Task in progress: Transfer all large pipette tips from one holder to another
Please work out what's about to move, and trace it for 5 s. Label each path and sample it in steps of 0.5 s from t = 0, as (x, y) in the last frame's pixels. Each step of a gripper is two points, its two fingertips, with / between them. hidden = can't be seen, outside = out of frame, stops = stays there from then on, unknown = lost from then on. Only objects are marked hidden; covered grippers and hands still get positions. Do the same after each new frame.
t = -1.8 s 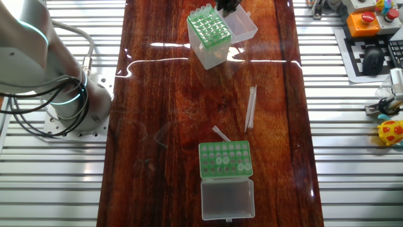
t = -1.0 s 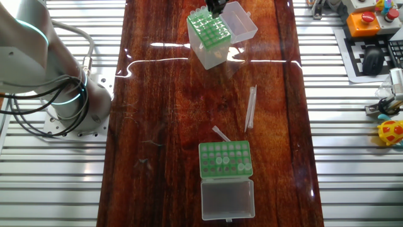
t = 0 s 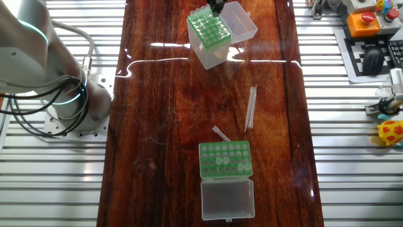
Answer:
large clear pipette tip: (209, 23) (209, 23) (209, 23) (209, 23) (211, 17) (211, 9) hidden hidden hidden hidden (222, 34)
gripper: (213, 10)/(215, 15) (213, 11)/(215, 16) (213, 12)/(215, 17) (212, 14)/(213, 19) (218, 7)/(219, 9) outside outside outside outside outside (219, 14)/(221, 17)

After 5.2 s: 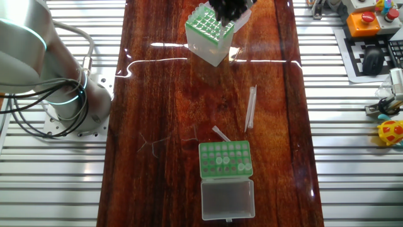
large clear pipette tip: (222, 34) (222, 62) (222, 81) (225, 105) (227, 141) (229, 139) (239, 137) (247, 139) (246, 144) (244, 147) (243, 148)
gripper: (221, 22)/(224, 25) (223, 49)/(226, 52) (223, 67)/(225, 69) (226, 91)/(228, 95) (228, 130)/(231, 134) (230, 133)/(233, 136) (241, 127)/(244, 131) (250, 132)/(253, 136) (247, 136)/(250, 139) (246, 139)/(249, 142) (243, 139)/(247, 142)

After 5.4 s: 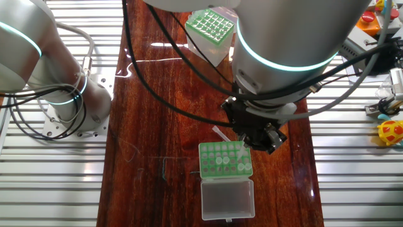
large clear pipette tip: (242, 149) (241, 150) (239, 151) (237, 152) (236, 154) (233, 159) stops
gripper: (243, 140)/(246, 143) (240, 139)/(243, 142) (236, 141)/(239, 144) (237, 144)/(240, 147) (236, 145)/(241, 150) (227, 124)/(246, 144) (228, 121)/(242, 140) (224, 107)/(235, 121) (211, 67)/(226, 85) (206, 59)/(215, 71) (201, 37)/(210, 48)

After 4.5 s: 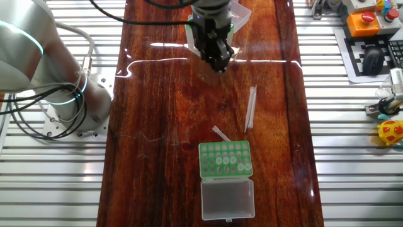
gripper: (206, 59)/(214, 71) (203, 44)/(212, 54) (200, 14)/(208, 25) (201, 20)/(205, 25) (190, 9)/(198, 19) (187, 9)/(195, 18) (187, 11)/(196, 20) (185, 14)/(194, 23) (183, 15)/(191, 24) (184, 15)/(192, 24) (186, 18)/(190, 22)

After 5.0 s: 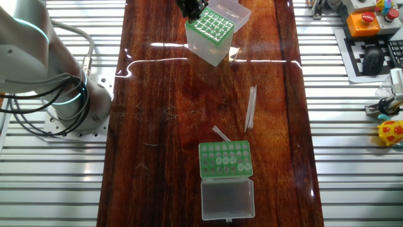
large clear pipette tip: (191, 32) (191, 32) (193, 25) (192, 16) (190, 7) (191, 4) (193, 6) (198, 18) (208, 46) (217, 73) (228, 95)
gripper: (186, 18)/(190, 22) (187, 18)/(191, 22) (192, 11)/(194, 13) outside outside outside outside outside/(198, 2) (205, 22)/(208, 24) (219, 60)/(222, 62) (231, 84)/(234, 87)

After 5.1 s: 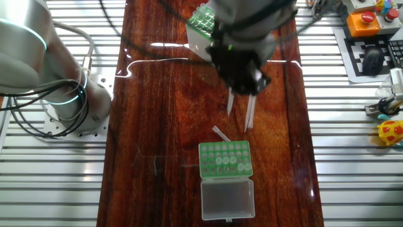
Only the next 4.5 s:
large clear pipette tip: (230, 100) (237, 127) (242, 142) (246, 146) (247, 145) (245, 148) (243, 149) (242, 150) (242, 154) (242, 156)
gripper: (231, 84)/(234, 87) (240, 121)/(243, 124) (240, 128)/(243, 131) (248, 133)/(251, 136) (251, 133)/(254, 137) (247, 135)/(250, 139) (244, 137)/(247, 140) (244, 138)/(247, 141) (243, 141)/(245, 144) (244, 144)/(247, 147)

